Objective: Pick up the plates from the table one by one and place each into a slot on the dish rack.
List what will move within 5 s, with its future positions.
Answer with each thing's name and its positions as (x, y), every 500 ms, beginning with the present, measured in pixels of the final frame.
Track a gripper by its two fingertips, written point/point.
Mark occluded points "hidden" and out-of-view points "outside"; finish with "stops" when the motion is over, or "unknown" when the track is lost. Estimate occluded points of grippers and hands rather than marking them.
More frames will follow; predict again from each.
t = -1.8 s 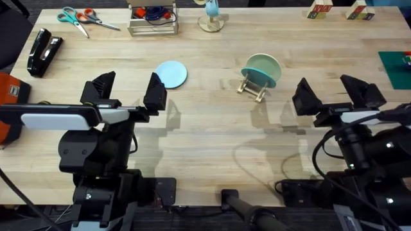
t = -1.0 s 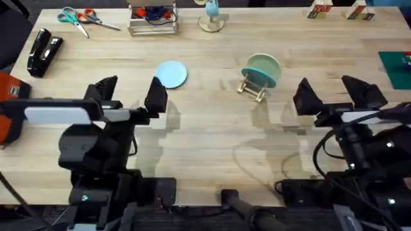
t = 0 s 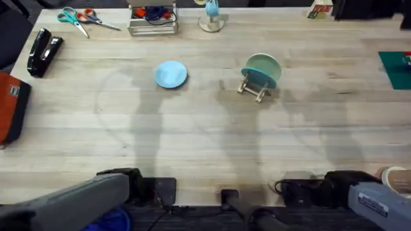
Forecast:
left gripper: outside outside outside (131, 18)/(134, 16) (142, 26)/(144, 25) (147, 38)/(149, 36) (148, 46)/(150, 45) (151, 52)/(153, 50) (155, 60)/(157, 58) (159, 67)/(161, 65) (162, 74)/(164, 72)

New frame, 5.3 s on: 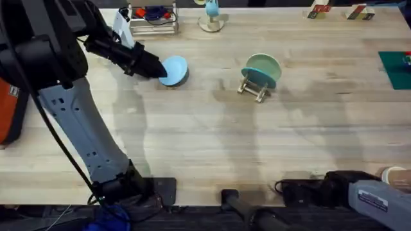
right gripper: outside outside outside (231, 17)/(268, 12) (204, 25)/(239, 21) (189, 22)/(223, 19) (177, 43)/(206, 42) (173, 58)/(200, 58) (170, 64)/(197, 67) (162, 65)/(188, 72) (162, 67)/(184, 73)

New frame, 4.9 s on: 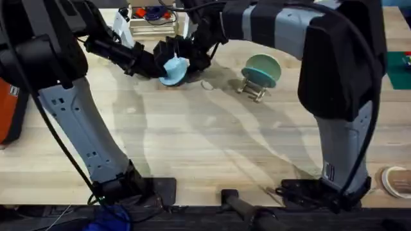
light blue plate: (172, 71) (173, 70) (171, 69) (170, 69) (170, 68) (171, 55) (181, 39) (194, 16) (219, 0) hidden (280, 4)
left gripper: (165, 77)/(167, 75) (165, 77)/(167, 75) (164, 77)/(166, 75) (164, 78)/(165, 76) (159, 72)/(161, 70) (145, 56)/(147, 54) (122, 41)/(124, 39) (104, 40)/(128, 36) (98, 40)/(132, 35) stops
right gripper: (159, 67)/(185, 73) (172, 69)/(182, 71) (176, 68)/(180, 69) (175, 68)/(179, 69) (174, 67)/(178, 68) (176, 53)/(180, 54) (185, 37)/(189, 37) (198, 13)/(202, 12) outside outside outside

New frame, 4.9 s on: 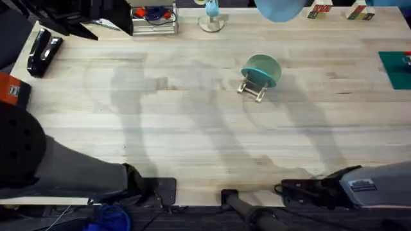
light blue plate: (281, 0) (279, 20) (278, 39) (281, 43) (291, 48) (290, 45) (299, 34) (308, 24) (314, 15) (309, 10) (295, 18)
right gripper: outside outside (287, 42)/(288, 39) (289, 42)/(290, 39) (297, 47)/(298, 44) (295, 44)/(297, 40) (305, 32)/(307, 29) (315, 21)/(316, 18) (321, 11)/(323, 8) (316, 7)/(318, 5) (300, 14)/(303, 13)

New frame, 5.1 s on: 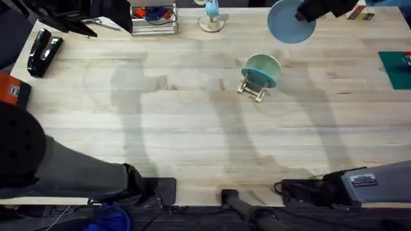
light blue plate: (292, 21) (292, 23) (295, 22) (291, 30) (287, 36) (283, 41) (279, 46) (276, 51) (273, 56) (271, 57) (269, 58)
right gripper: (297, 17)/(299, 15) (296, 19)/(299, 17) (299, 17)/(302, 15) (295, 25)/(298, 23) (291, 32)/(294, 30) (288, 37)/(291, 35) (285, 43)/(287, 41) (281, 47)/(283, 46) (277, 52)/(280, 50) (275, 53)/(277, 51) (273, 55)/(275, 53)

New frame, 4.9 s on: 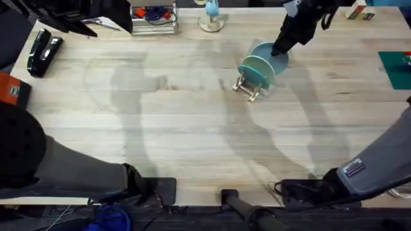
light blue plate: (269, 58) (269, 58) (269, 59) (268, 59) (264, 62) (263, 62) (267, 60) (273, 45) (289, 28) (293, 25) (289, 25)
pale green plate: (258, 71) (258, 71) (257, 71) (255, 71) (250, 72) (249, 71) (255, 67) (257, 64) stops
teal plate: (253, 77) (252, 77) (252, 77) (250, 77) (245, 77) (244, 76) (247, 72) stops
wooden dish rack: (252, 82) (252, 82) (251, 82) (249, 82) (245, 82) (244, 81) (247, 77) stops
right gripper: (273, 55)/(275, 53) (272, 55)/(275, 53) (272, 55)/(275, 53) (271, 56)/(273, 54) (267, 57)/(270, 55) (266, 57)/(268, 55) (269, 54)/(272, 53) (275, 40)/(278, 38) (292, 24)/(295, 22) (296, 21)/(299, 19) (292, 21)/(295, 19)

